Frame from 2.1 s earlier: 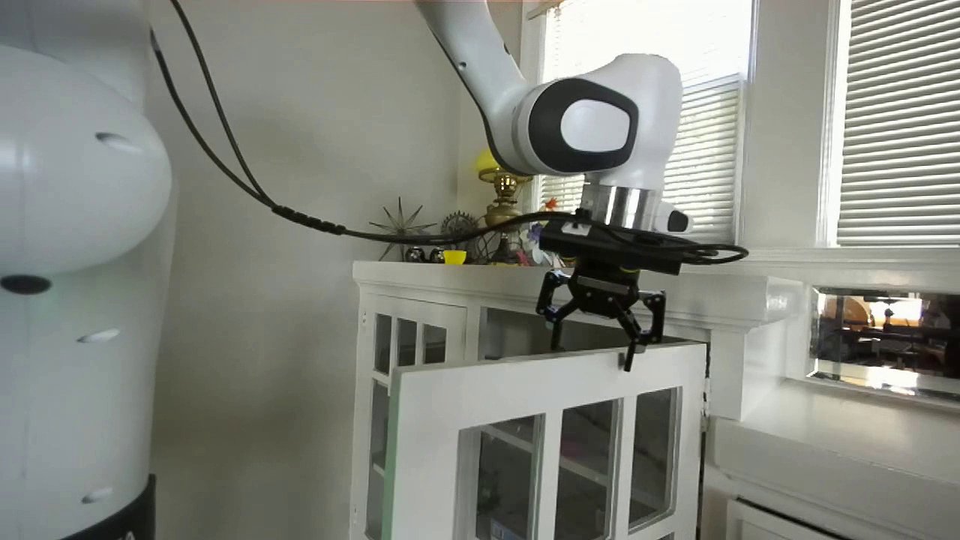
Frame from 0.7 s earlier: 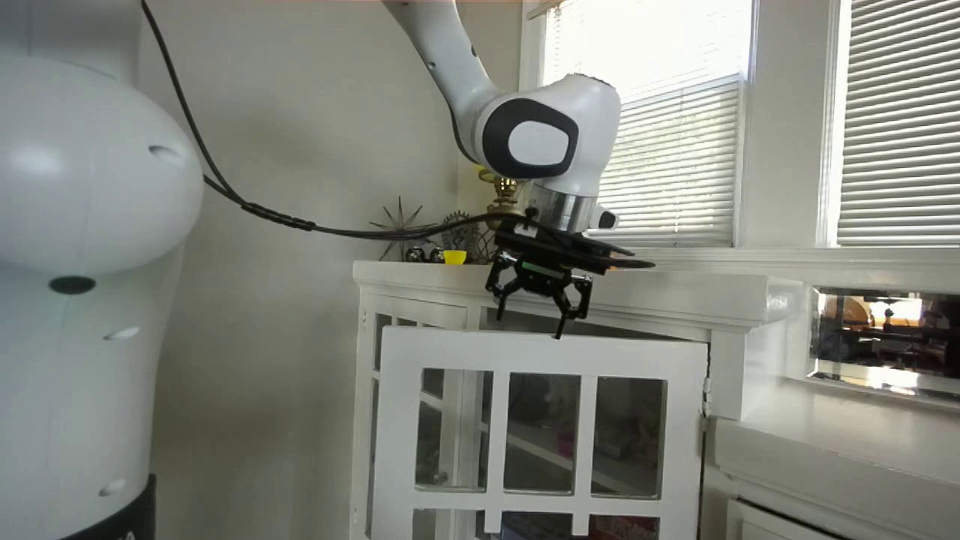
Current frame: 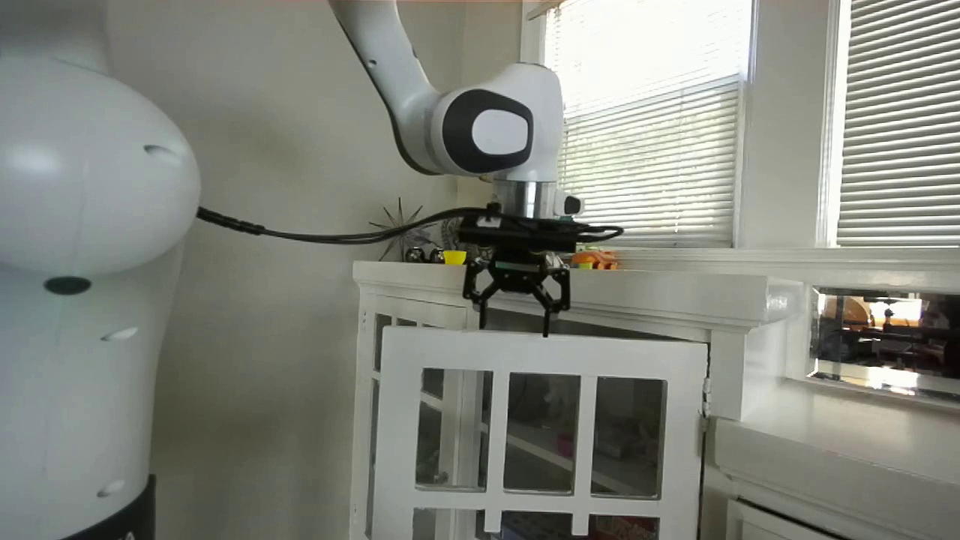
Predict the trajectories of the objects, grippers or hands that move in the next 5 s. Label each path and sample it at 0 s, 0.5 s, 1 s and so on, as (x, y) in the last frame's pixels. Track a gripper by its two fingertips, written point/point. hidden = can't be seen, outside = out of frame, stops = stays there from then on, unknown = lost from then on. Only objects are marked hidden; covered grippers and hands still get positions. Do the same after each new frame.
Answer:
gripper: (545, 334)/(488, 327) (509, 333)/(455, 328) (474, 332)/(452, 330) (459, 331)/(458, 331) (456, 336)/(455, 336) (458, 352)/(456, 352) (470, 353)/(468, 353) (468, 346)/(467, 346) (463, 342)/(462, 342) (476, 338)/(475, 338) (489, 334)/(488, 334)

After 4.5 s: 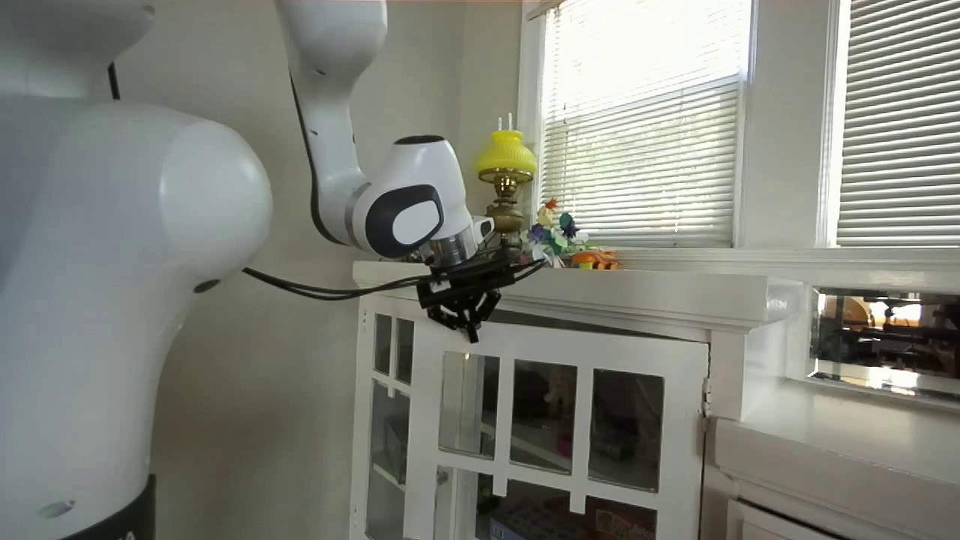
white glass-paned cabinet door: (554, 435) (554, 434) (555, 434) (555, 434) (557, 434) (558, 434) (560, 434) (563, 434) (567, 433) (572, 432) (576, 431)
gripper: (474, 338)/(473, 338) (488, 333)/(488, 334) (500, 344)/(499, 344) (481, 340)/(480, 341) (461, 337)/(460, 338) (487, 336)/(487, 336) (478, 364)/(478, 364) (474, 366)/(473, 366) (497, 355)/(496, 355) (506, 360)/(506, 361) (516, 360)/(516, 360)

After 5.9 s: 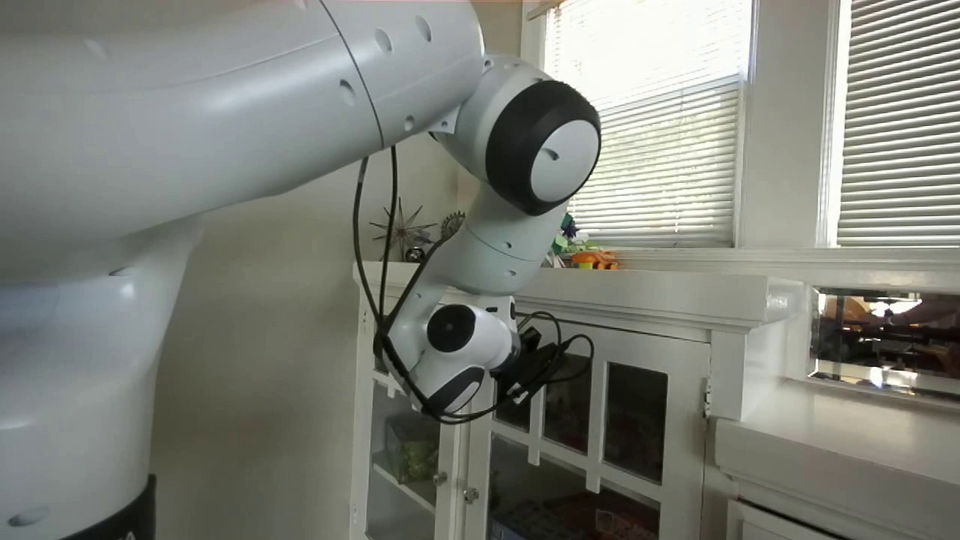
white glass-paned cabinet door: (583, 430) (585, 431) (577, 432) (561, 434) stops
gripper: (526, 358)/(526, 358) (528, 358)/(527, 358) (519, 361)/(518, 361) (509, 378)/(508, 379) (492, 405)/(491, 406) (484, 369)/(483, 369) (480, 336)/(479, 336) (488, 310)/(487, 311) (489, 343)/(488, 344) (496, 320)/(495, 320) (492, 332)/(491, 332)

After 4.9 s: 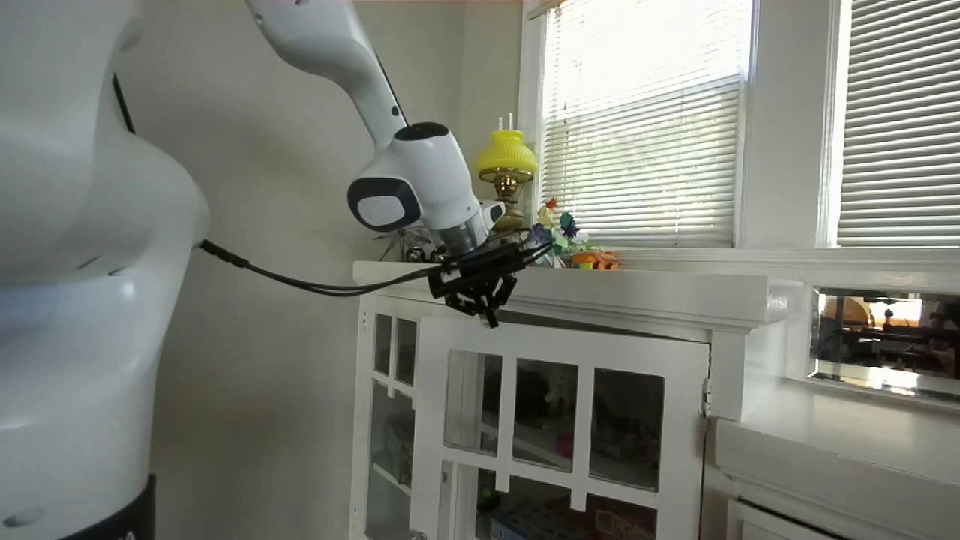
gripper: (494, 323)/(493, 323) (493, 329)/(492, 329) (498, 325)/(497, 325) (508, 328)/(508, 328) (523, 344)/(522, 344) (500, 375)/(500, 375) (501, 358)/(500, 358) (512, 329)/(511, 329) stops

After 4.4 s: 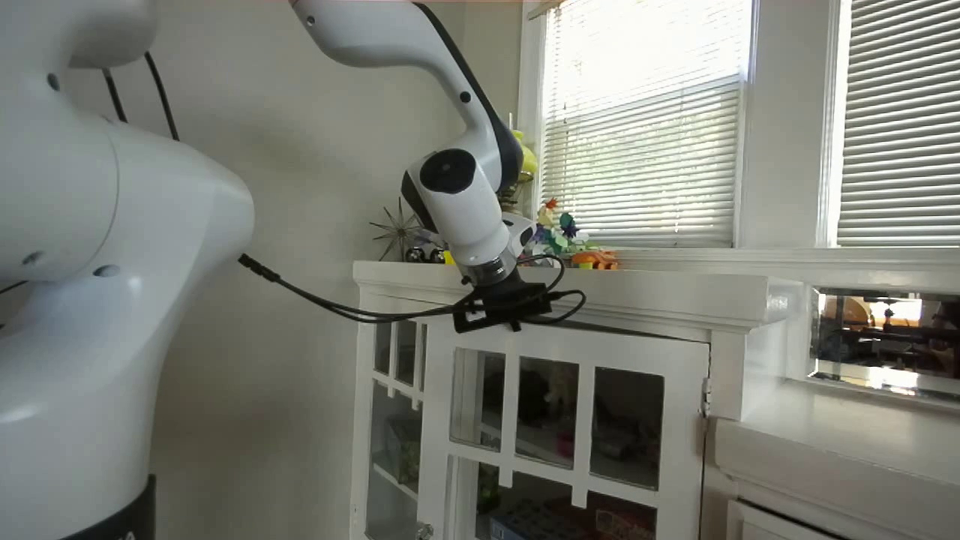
white glass-paned cabinet door: (561, 434) (563, 434) (564, 433) (565, 433) (566, 432) (569, 432) (579, 432) stops
gripper: (516, 327)/(515, 328) (516, 327)/(515, 328) (511, 332)/(511, 332) (500, 336)/(500, 336) (496, 345)/(495, 345) (505, 359)/(505, 359) (537, 353)/(536, 353) (541, 353)/(541, 354) (502, 390)/(501, 390) (479, 409)/(479, 409) (402, 426)/(402, 426)

